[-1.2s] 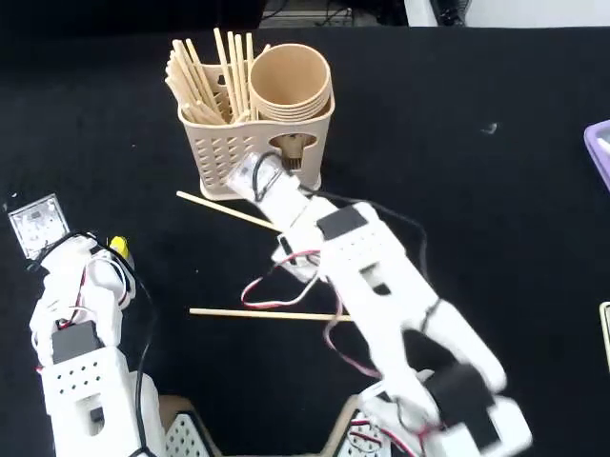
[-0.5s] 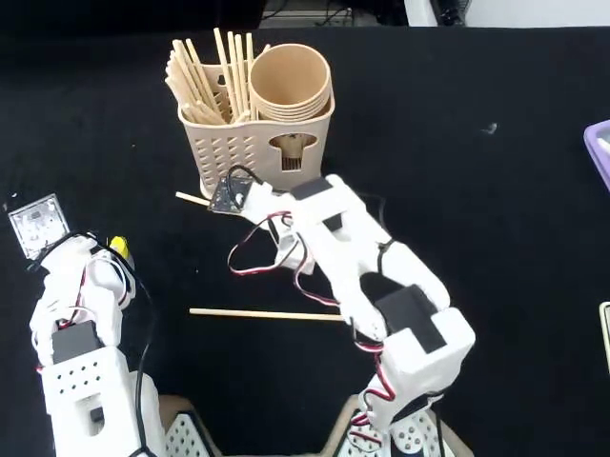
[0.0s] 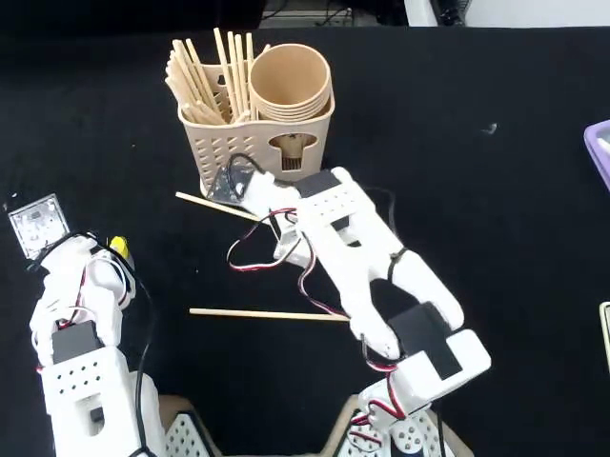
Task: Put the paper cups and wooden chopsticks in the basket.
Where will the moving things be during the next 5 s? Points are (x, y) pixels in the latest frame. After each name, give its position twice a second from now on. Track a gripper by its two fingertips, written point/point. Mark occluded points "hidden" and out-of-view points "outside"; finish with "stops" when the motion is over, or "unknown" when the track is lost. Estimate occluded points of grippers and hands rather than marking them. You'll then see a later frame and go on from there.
wooden chopstick: (251, 217) (252, 229) (255, 245) (268, 278) (276, 298) (274, 286) (261, 231) (247, 183) (230, 160) (213, 137) (203, 125)
wooden chopstick: (273, 314) (273, 314) (273, 314) (273, 314) (272, 313) (269, 298) (257, 239) (244, 187) (228, 165) (212, 143) (202, 130)
right gripper: (289, 232)/(293, 227) (293, 247)/(296, 241) (299, 264)/(303, 258) (316, 292)/(319, 286) (325, 311)/(329, 301) (323, 306)/(329, 289) (319, 267)/(325, 256) (307, 225)/(314, 218) (267, 166)/(279, 160) (227, 108)/(244, 102) (237, 78)/(251, 72)

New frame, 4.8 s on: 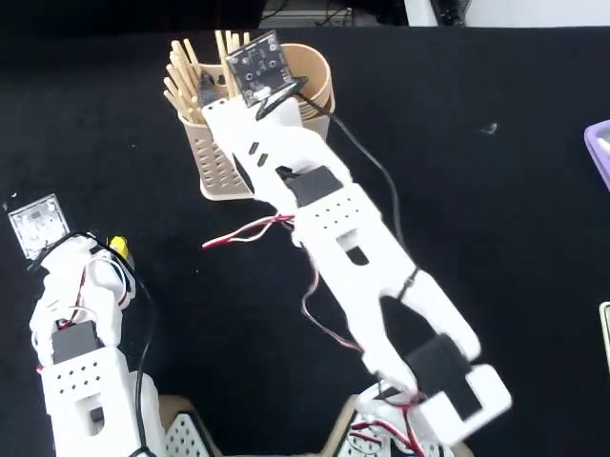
left gripper: (112, 276)/(118, 273) (112, 277)/(117, 274) (118, 283)/(125, 281) (141, 310)/(148, 310) (147, 315)/(153, 315) stops
right gripper: (203, 73)/(223, 67) (287, 86)/(294, 81) (407, 198)/(415, 196) (373, 275)/(380, 274) (381, 304)/(389, 303) (385, 308)/(392, 308) stops

